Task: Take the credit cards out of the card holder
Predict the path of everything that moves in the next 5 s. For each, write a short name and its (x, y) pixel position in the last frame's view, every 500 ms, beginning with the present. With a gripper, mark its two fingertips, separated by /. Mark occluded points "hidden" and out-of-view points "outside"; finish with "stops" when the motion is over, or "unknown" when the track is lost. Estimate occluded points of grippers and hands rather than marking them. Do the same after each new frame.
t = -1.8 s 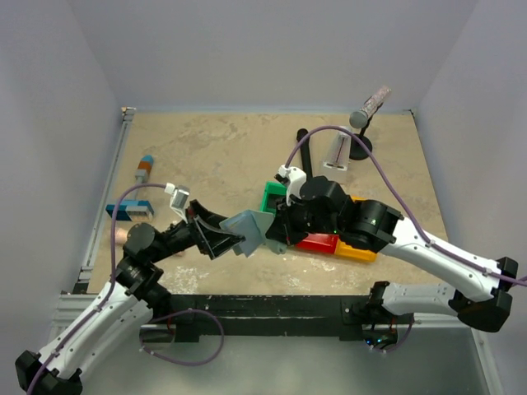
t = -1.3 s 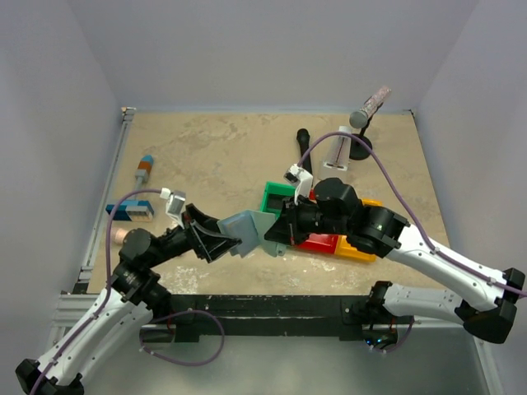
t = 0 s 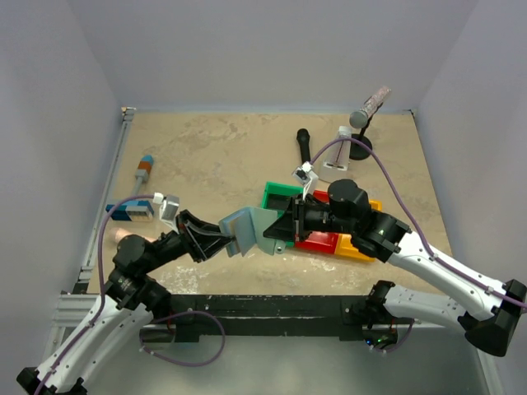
blue-green card holder: (250, 230) (248, 230) (241, 232) (243, 256) (246, 259) (249, 262) (248, 260) (245, 262) stops
gold credit card: (234, 234) (236, 232) (232, 233) (236, 257) (239, 260) (240, 262) (239, 262) (237, 264) stops
robot's left gripper: (233, 231)/(235, 236) (233, 231)/(233, 231) (225, 232)/(225, 232) (229, 258)/(229, 258) (233, 259)/(234, 259) (235, 261)/(235, 261) (233, 259)/(234, 259) (220, 257)/(232, 255) (225, 253)/(232, 252) (228, 262)/(232, 262) (229, 263)/(233, 262)
robot's right gripper: (265, 232)/(265, 232) (266, 235)/(274, 231) (272, 238)/(274, 235) (249, 256)/(249, 256) (247, 267)/(247, 267) (258, 269)/(258, 269) (262, 271)/(262, 271) (261, 272)/(261, 272) (261, 268)/(262, 268) (248, 258)/(250, 257) (238, 262)/(241, 260)

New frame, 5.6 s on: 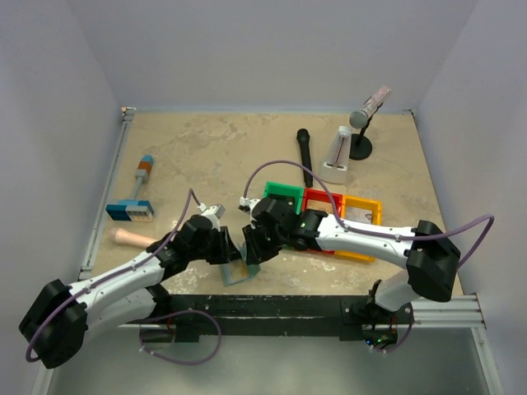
gold credit card: (236, 267) (236, 268) (240, 268) (244, 267) stops
row of green, red and yellow bins: (319, 221) (319, 221) (319, 221) (319, 221) (319, 221) (319, 221) (319, 221) (319, 221) (322, 218) (329, 209) (329, 198)
robot's right gripper: (247, 262)/(251, 260) (244, 270)/(247, 267) (255, 265)/(257, 265) (258, 267)/(260, 267) (254, 268)/(260, 266) (244, 271)/(253, 268) (270, 233)/(289, 229) (294, 213)/(314, 211) (303, 211)/(305, 211) (307, 204)/(312, 204) (306, 188)/(311, 189)

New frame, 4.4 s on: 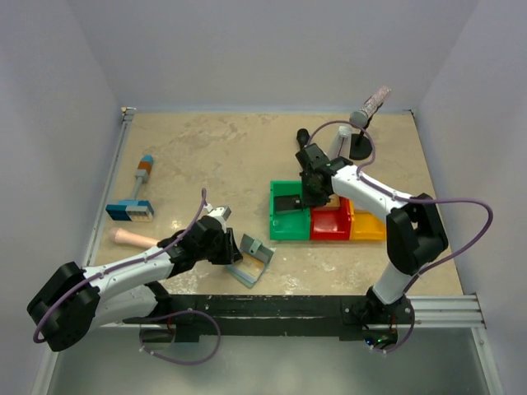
row of green, red and yellow bins: (329, 211) (329, 200) (329, 193) (329, 191) (330, 193) stops
black microphone: (306, 156) (306, 151) (306, 147) stops
robot's left gripper: (237, 257)/(243, 257) (237, 257)/(242, 257) (237, 257)/(243, 257) (237, 257)/(243, 257) (237, 257)/(242, 257) (236, 258)/(241, 258) (237, 255)/(242, 255) (241, 250)/(247, 250) (247, 243)/(253, 243) (249, 239)/(255, 239) (244, 250)/(250, 250)
robot's right gripper: (307, 206)/(312, 206) (305, 191)/(309, 191) (309, 184)/(314, 185) (309, 181)/(314, 182) (297, 184)/(311, 186) (261, 224)/(284, 214) (256, 250)/(276, 235) (255, 259)/(273, 244) (259, 259)/(266, 255) (267, 264)/(267, 264) (263, 265)/(263, 265)

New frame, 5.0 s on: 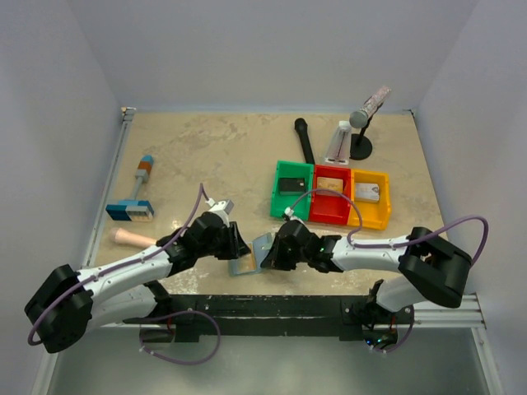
robot's left gripper: (245, 251)/(251, 250) (250, 257)/(256, 256) (249, 256)/(255, 256) (250, 255)/(255, 255) (251, 255)/(256, 255) (252, 254)/(258, 255) (252, 254)/(258, 255) (245, 255)/(251, 256) (234, 254)/(241, 254) (229, 254)/(234, 254) (226, 256)/(233, 256)
robot's right gripper: (263, 265)/(263, 265) (262, 267)/(262, 267) (262, 265)/(273, 267) (264, 258)/(281, 259) (269, 246)/(286, 249) (287, 241)/(297, 244) (256, 253)/(257, 253) (255, 260)/(255, 260) (255, 262)/(256, 262) (247, 261)/(252, 261) (244, 257)/(250, 258)

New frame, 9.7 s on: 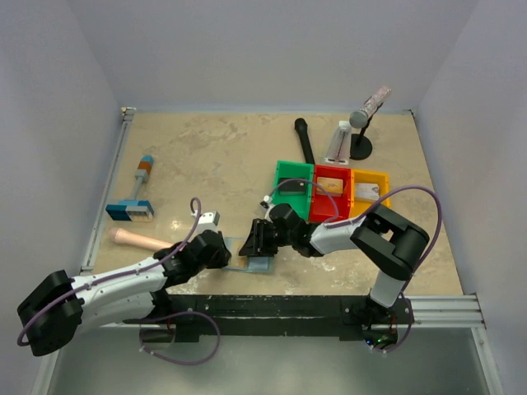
robot's right gripper: (240, 254)/(246, 255) (239, 253)/(244, 254) (240, 253)/(244, 254) (244, 254)/(245, 254) (245, 255)/(245, 255) (246, 256)/(246, 256) (248, 257)/(248, 257) (251, 258)/(251, 258) (248, 257)/(253, 258) stops

